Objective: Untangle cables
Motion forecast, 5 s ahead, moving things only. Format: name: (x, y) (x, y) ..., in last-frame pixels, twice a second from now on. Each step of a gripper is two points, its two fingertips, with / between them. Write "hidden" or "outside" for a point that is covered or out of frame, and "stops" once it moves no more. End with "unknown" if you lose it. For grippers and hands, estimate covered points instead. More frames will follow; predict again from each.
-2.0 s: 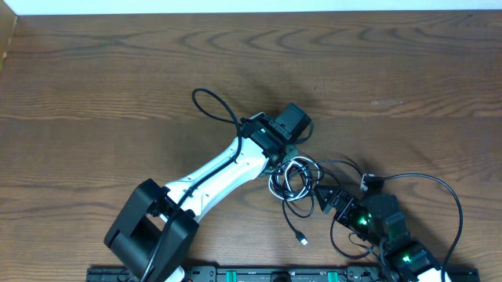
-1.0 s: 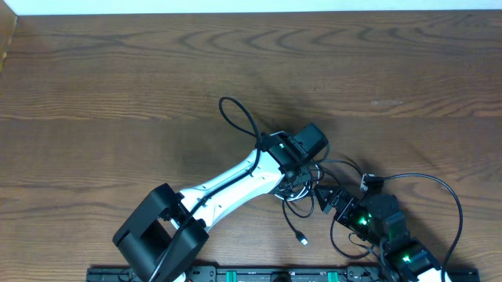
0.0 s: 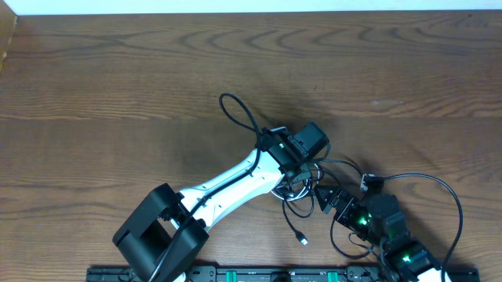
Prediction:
white cable: (294, 179) (294, 179) (294, 179) (294, 179) (295, 179) (298, 178) (303, 176) (299, 170) (293, 161) stops
black cable: (317, 196) (317, 196) (317, 196) (317, 196) (317, 196) (319, 195) (322, 193) (320, 188) (315, 181) stops
robot's left gripper: (288, 175)/(290, 175) (290, 174)/(291, 174) (258, 174)/(279, 168) (264, 173)/(287, 168) (276, 175)/(300, 173) (276, 182)/(292, 179) (286, 180)/(288, 180) (281, 180)/(283, 180) (278, 158)/(280, 157) (277, 158)/(279, 158) (276, 163)/(278, 163)
robot's right gripper: (316, 189)/(336, 203) (316, 187)/(335, 201) (315, 187)/(334, 201) (314, 188)/(332, 204) (314, 188)/(331, 205) (314, 188)/(331, 205) (314, 188)/(331, 205) (314, 188)/(331, 205) (314, 188)/(331, 205) (314, 188)/(331, 205) (317, 179)/(331, 192)

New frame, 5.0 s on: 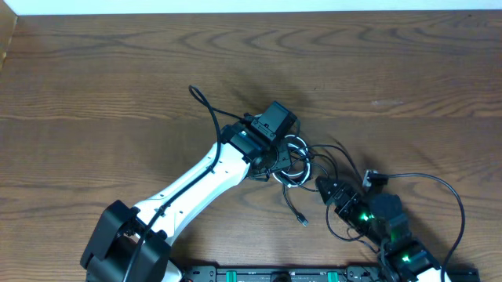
white cable: (292, 161) (297, 163) (314, 168) (309, 168) (305, 168) (309, 166) (313, 163) (318, 161) (317, 164) (308, 173) (299, 183)
black cable: (314, 180) (317, 183) (324, 192) (320, 190) (317, 187) (320, 187) (323, 186) (325, 186) (325, 187) (319, 192) (313, 197)
robot's left gripper: (276, 163)/(278, 163) (280, 163)/(281, 163) (306, 168)/(307, 168) (300, 156)/(302, 157) (274, 140)/(297, 143) (260, 155)/(282, 147) (279, 173)/(294, 162) (292, 167)/(307, 157) (298, 167)/(300, 167) (296, 158)/(298, 157) (289, 123)/(290, 122)
robot's right gripper: (317, 179)/(331, 192) (321, 166)/(336, 172) (322, 175)/(332, 182) (325, 170)/(325, 170) (320, 173)/(320, 173) (334, 168)/(334, 168) (334, 167)/(334, 167) (334, 167)/(334, 167) (334, 170)/(334, 170) (326, 172)/(328, 172) (307, 192)/(321, 193)

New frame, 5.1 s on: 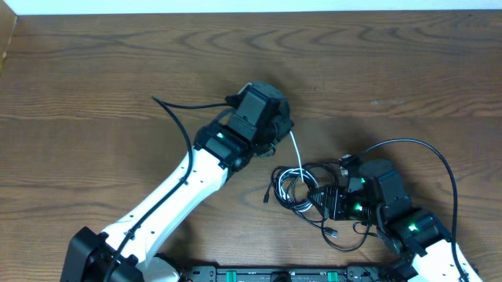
white cable: (297, 185) (292, 180) (290, 177) (290, 177) (290, 177) (290, 177) (290, 177) (289, 178) (278, 173) (275, 172) (274, 172)
black cable: (311, 198) (311, 191) (311, 190) (311, 190) (311, 190) (311, 190) (310, 190) (309, 190) (296, 184) stops
robot's left gripper: (285, 120)/(286, 119) (281, 147)/(283, 146) (298, 169)/(300, 169) (272, 162)/(302, 162) (241, 134)/(277, 129) (204, 134)/(238, 119) (193, 137)/(225, 119) (184, 143)/(215, 122) (183, 145)/(215, 124) (183, 146)/(215, 125) (182, 149)/(214, 128)
robot's right gripper: (308, 196)/(323, 197) (312, 199)/(328, 206) (322, 191)/(344, 202) (326, 185)/(348, 199) (324, 183)/(349, 202) (316, 175)/(339, 192) (312, 168)/(333, 186) (280, 173)/(305, 190) (273, 166)/(297, 184) (270, 167)/(294, 183) (269, 166)/(294, 183)

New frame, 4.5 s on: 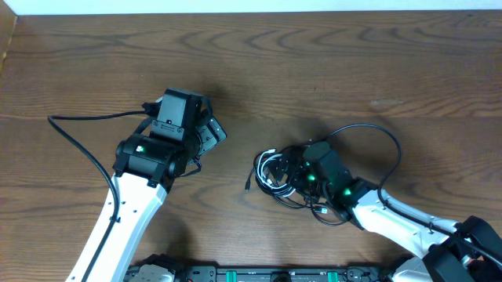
white cable: (275, 172) (274, 172) (271, 171) (260, 166) (256, 163) (267, 170) (269, 171) (266, 169) (266, 175) (268, 178) (270, 175)
black cable: (294, 183) (293, 182) (290, 180) (279, 174) (273, 173) (279, 174) (278, 172) stops
robot's left gripper: (183, 146)/(215, 125) (182, 149)/(214, 128) (201, 163)/(232, 145) (203, 164)/(234, 146) (203, 164)/(234, 146) (203, 163)/(234, 145) (204, 163)/(234, 145) (214, 155)/(248, 148) (235, 148)/(237, 148) (240, 139)/(245, 141) (246, 168)/(254, 167)
robot's right gripper: (270, 167)/(294, 183) (269, 166)/(294, 183) (274, 170)/(292, 182) (263, 161)/(278, 177) (265, 173)/(265, 173) (283, 181)/(283, 181) (287, 178)/(287, 178) (275, 174)/(275, 174) (283, 169)/(283, 169) (282, 174)/(282, 174) (285, 170)/(285, 170)

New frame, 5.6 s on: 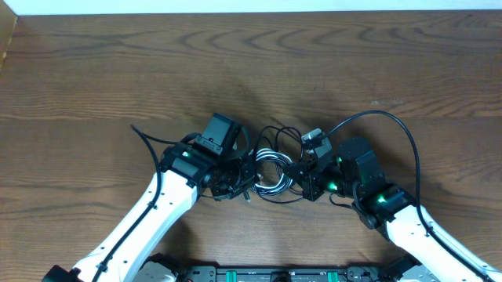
white cable: (272, 172) (276, 173) (280, 172) (282, 166) (290, 161) (299, 161) (299, 163) (296, 166) (294, 168) (303, 160) (309, 162)
black cable: (277, 165) (281, 169) (289, 175) (291, 169) (295, 162) (304, 159) (304, 159) (301, 162) (300, 165) (307, 159) (309, 164)
robot's left gripper: (250, 186)/(258, 180) (259, 184)/(260, 183) (254, 148)/(255, 147) (249, 144)/(250, 143) (287, 175)/(288, 174) (284, 190)/(285, 190) (296, 192)/(297, 192) (286, 179)/(287, 179) (302, 178)/(303, 178) (310, 155)/(311, 155) (301, 136)/(303, 135)
robot's right gripper: (286, 169)/(286, 169) (286, 170)/(286, 170) (311, 179)/(311, 179) (297, 167)/(297, 167) (300, 164)/(300, 164) (316, 159)/(316, 159) (312, 162)/(312, 162) (308, 170)/(308, 170) (305, 172)/(305, 172) (305, 170)/(307, 170) (295, 187)/(323, 189)

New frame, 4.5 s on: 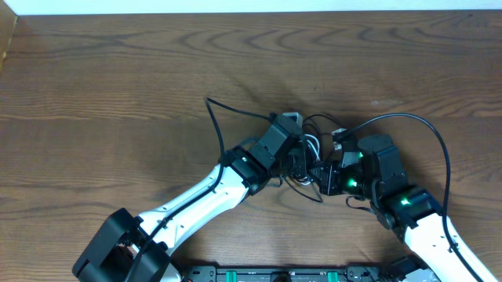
white cable: (303, 160) (309, 162) (311, 163) (311, 163) (311, 163) (309, 162) (305, 161) (302, 160) (297, 162) (292, 167) (287, 165)
robot's left gripper: (310, 155)/(311, 155) (301, 136)/(303, 135) (300, 133)/(301, 133) (301, 137)/(302, 137) (302, 138)/(303, 137) (300, 141)/(301, 141) (299, 143)/(300, 143) (300, 135)/(301, 135) (292, 141)/(293, 141) (259, 155)/(285, 153) (205, 164)/(228, 149)
robot's right gripper: (305, 170)/(307, 170) (295, 187)/(323, 189) (295, 187)/(323, 189) (295, 187)/(323, 189) (295, 187)/(323, 189) (295, 187)/(323, 189) (295, 187)/(323, 189) (295, 187)/(323, 189) (295, 187)/(323, 189) (302, 172)/(334, 175) (278, 185)/(308, 170)

